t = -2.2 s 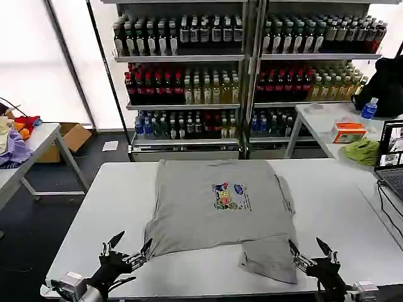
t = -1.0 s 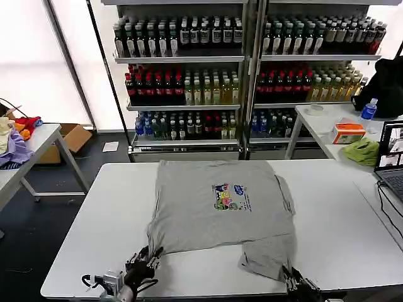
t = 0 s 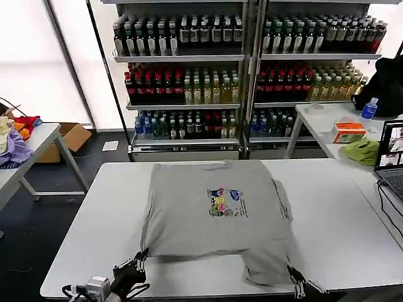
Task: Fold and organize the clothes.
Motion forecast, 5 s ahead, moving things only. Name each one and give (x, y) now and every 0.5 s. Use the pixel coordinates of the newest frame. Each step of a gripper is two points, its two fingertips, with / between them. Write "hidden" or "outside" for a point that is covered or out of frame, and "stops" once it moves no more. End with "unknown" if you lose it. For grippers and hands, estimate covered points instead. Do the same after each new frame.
gray printed shirt: (220, 215) (215, 224) (214, 215) (213, 205) (213, 201) (214, 201) (213, 202) (213, 210) (213, 220) (213, 229) (213, 231)
robot's left gripper: (147, 252)/(147, 252) (143, 260)/(143, 260) (153, 229)/(153, 229) (142, 206)/(161, 208) (129, 210)/(149, 212) (146, 230)/(146, 230) (145, 234)/(146, 234) (132, 242)/(142, 243) (117, 264)/(141, 265) (107, 233)/(130, 238) (130, 203)/(148, 209)
robot's right gripper: (289, 274)/(289, 274) (291, 252)/(291, 252) (290, 209)/(290, 209) (259, 193)/(279, 192) (268, 213)/(288, 211) (278, 227)/(278, 227) (278, 229)/(278, 229) (289, 256)/(289, 256) (291, 253)/(316, 253) (275, 202)/(296, 198) (250, 179)/(267, 176)

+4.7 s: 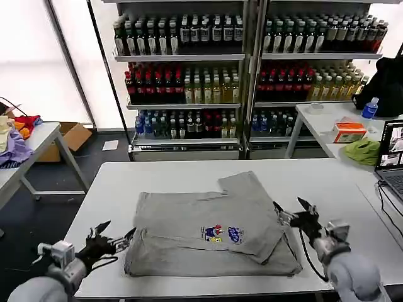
gray printed shirt: (213, 231) (213, 231) (213, 231) (213, 230) (212, 229) (212, 233) (211, 239) (210, 245) stops
robot's left gripper: (118, 219)/(139, 225) (134, 195)/(151, 200) (135, 189)/(151, 193) (148, 197)/(148, 197) (147, 195)/(147, 195) (141, 185)/(142, 185) (137, 195)/(137, 195) (124, 227)/(144, 232) (110, 228)/(132, 233) (112, 238)/(136, 237) (133, 246)/(134, 246)
robot's right gripper: (263, 190)/(282, 186) (246, 176)/(262, 172) (248, 174)/(248, 174) (246, 176)/(246, 176) (247, 171)/(247, 171) (251, 164)/(251, 164) (267, 189)/(267, 189) (265, 228)/(286, 227) (277, 221)/(299, 218) (282, 227)/(305, 222) (282, 233)/(305, 228)

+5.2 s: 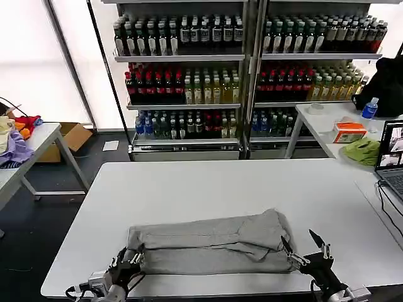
gray printed shirt: (210, 246) (181, 245) (152, 243) (141, 241) (165, 243) (168, 245) (168, 245) (168, 245) (168, 245) (168, 244) (136, 239)
robot's left gripper: (137, 247)/(137, 247) (144, 246)/(144, 246) (92, 234)/(92, 234) (82, 208)/(83, 208) (162, 217)/(162, 217) (188, 229)/(207, 232) (171, 218)/(192, 219) (122, 223)/(144, 224) (135, 233)/(137, 233) (142, 237)/(143, 237) (116, 229)/(117, 229)

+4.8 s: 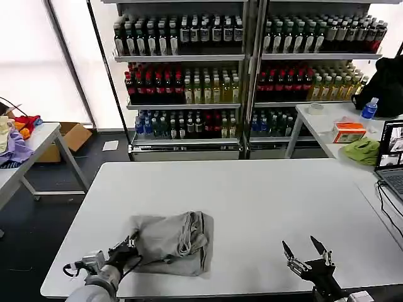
gray printed shirt: (166, 244) (90, 232) (107, 221) (156, 224) (166, 226) (164, 226) (170, 227) (219, 227) (227, 226) stops
robot's left gripper: (138, 232)/(139, 232) (59, 219)/(60, 218) (92, 202)/(93, 202) (182, 211)/(202, 208) (183, 194)/(203, 190) (149, 182)/(169, 176) (134, 179)/(154, 172) (131, 177)/(151, 170) (131, 179)/(151, 172) (132, 181)/(152, 174) (135, 182)/(155, 175)
robot's right gripper: (283, 238)/(307, 234) (281, 236)/(305, 232) (280, 237)/(303, 233) (272, 236)/(295, 232) (226, 223)/(246, 222) (190, 222)/(190, 222) (196, 226)/(196, 226) (238, 221)/(256, 219) (250, 203)/(271, 199) (243, 215)/(263, 212) (236, 205)/(256, 203)

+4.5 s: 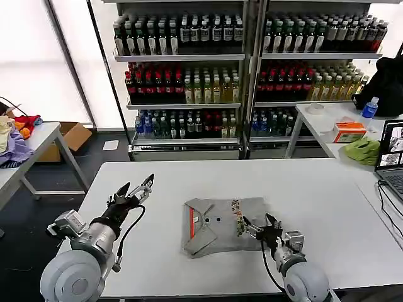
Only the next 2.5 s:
robot's left gripper: (132, 181)/(152, 174) (135, 182)/(155, 175) (134, 184)/(154, 177) (134, 189)/(155, 185) (135, 198)/(159, 200) (141, 204)/(165, 210)
robot's right gripper: (243, 215)/(263, 212) (236, 205)/(256, 203) (243, 201)/(262, 200) (281, 185)/(304, 184) (291, 200)/(314, 197) (291, 209)/(315, 206)

